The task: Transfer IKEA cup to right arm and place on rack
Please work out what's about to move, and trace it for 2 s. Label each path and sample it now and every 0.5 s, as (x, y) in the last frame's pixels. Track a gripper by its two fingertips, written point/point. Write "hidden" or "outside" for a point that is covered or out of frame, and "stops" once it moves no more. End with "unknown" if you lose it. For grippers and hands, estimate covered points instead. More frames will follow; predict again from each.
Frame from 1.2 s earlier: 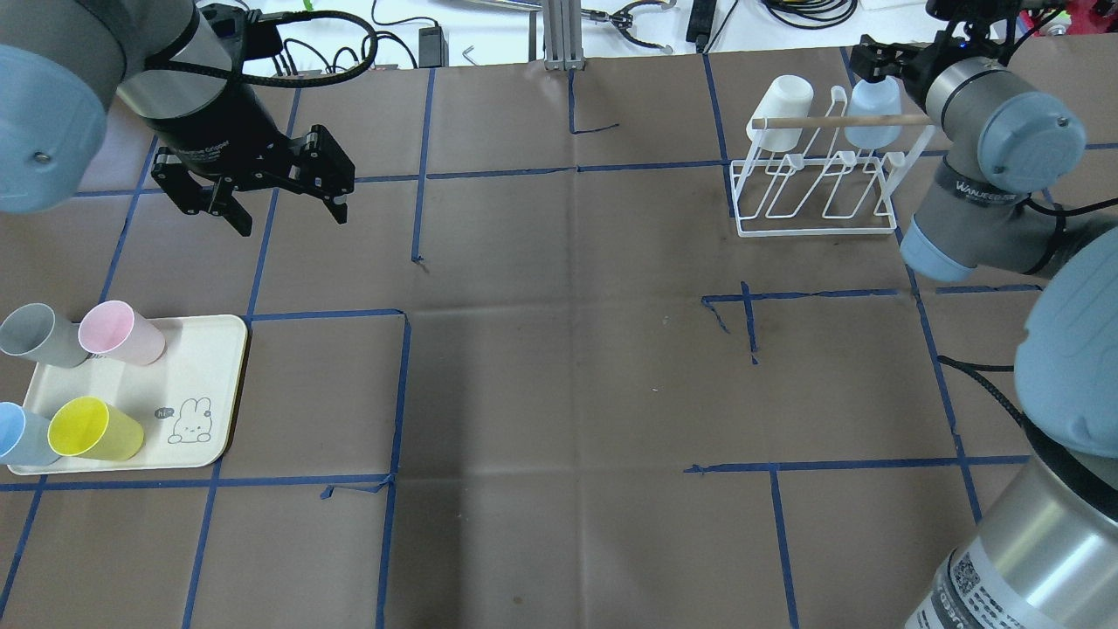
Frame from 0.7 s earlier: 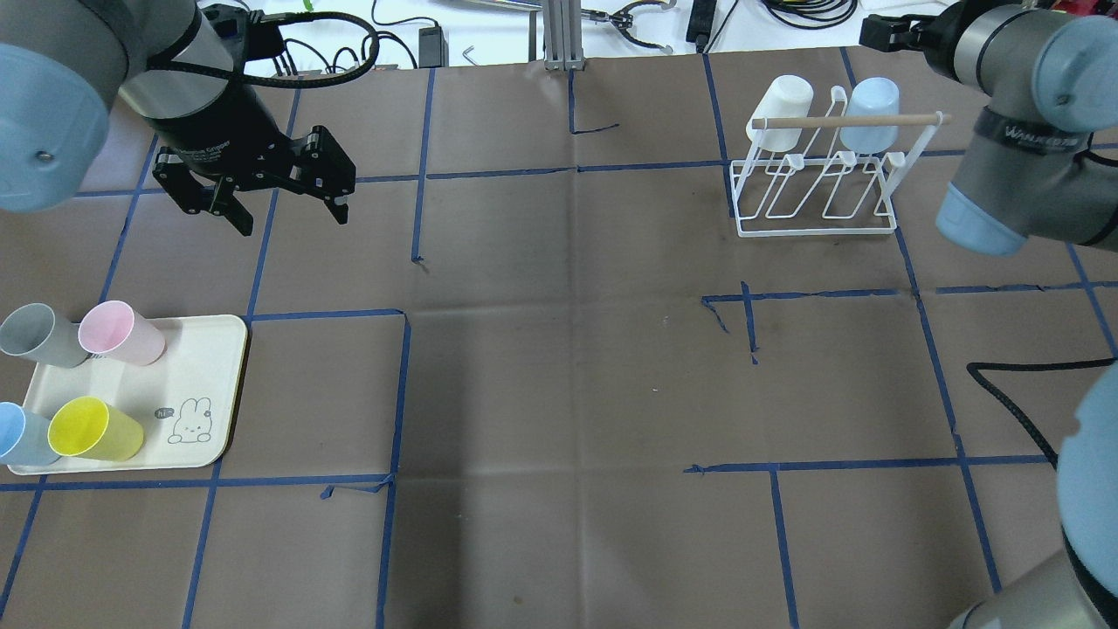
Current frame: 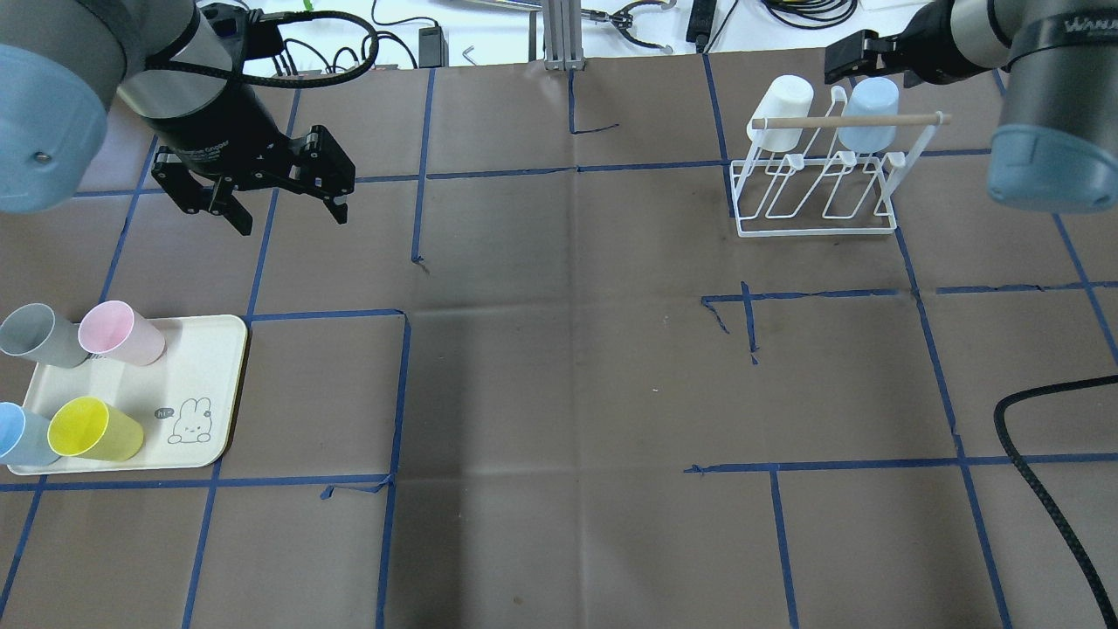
robot's right gripper: (819, 87)/(892, 93) (795, 147)/(880, 151) (789, 201)/(887, 199) (786, 224)/(884, 223) (787, 237)/(885, 235)

